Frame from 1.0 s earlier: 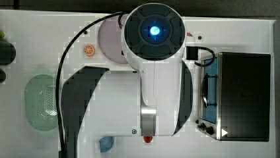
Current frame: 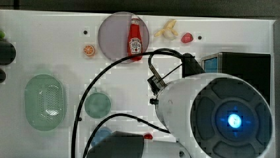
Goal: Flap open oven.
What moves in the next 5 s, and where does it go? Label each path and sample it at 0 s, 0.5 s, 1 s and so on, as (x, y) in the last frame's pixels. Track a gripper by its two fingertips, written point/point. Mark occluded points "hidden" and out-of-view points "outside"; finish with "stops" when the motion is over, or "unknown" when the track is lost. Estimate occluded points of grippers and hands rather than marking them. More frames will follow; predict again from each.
blue oven door with black handle: (209, 89) (209, 89) (209, 89) (209, 89) (209, 89) (209, 89) (205, 89) (197, 89) (189, 89) (185, 89) (185, 89)
robot gripper: (188, 92)/(203, 109) (193, 83)/(206, 99) (211, 85)/(223, 99) (217, 90)/(225, 104) (213, 87)/(218, 101) (209, 84)/(211, 99) (201, 84)/(202, 97) (190, 85)/(190, 94) (179, 86)/(179, 92) (169, 83)/(169, 90) (162, 74)/(162, 87)

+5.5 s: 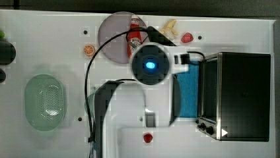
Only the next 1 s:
robot gripper: (154, 65)/(154, 85) (166, 69)/(175, 87) (176, 72)/(191, 88)

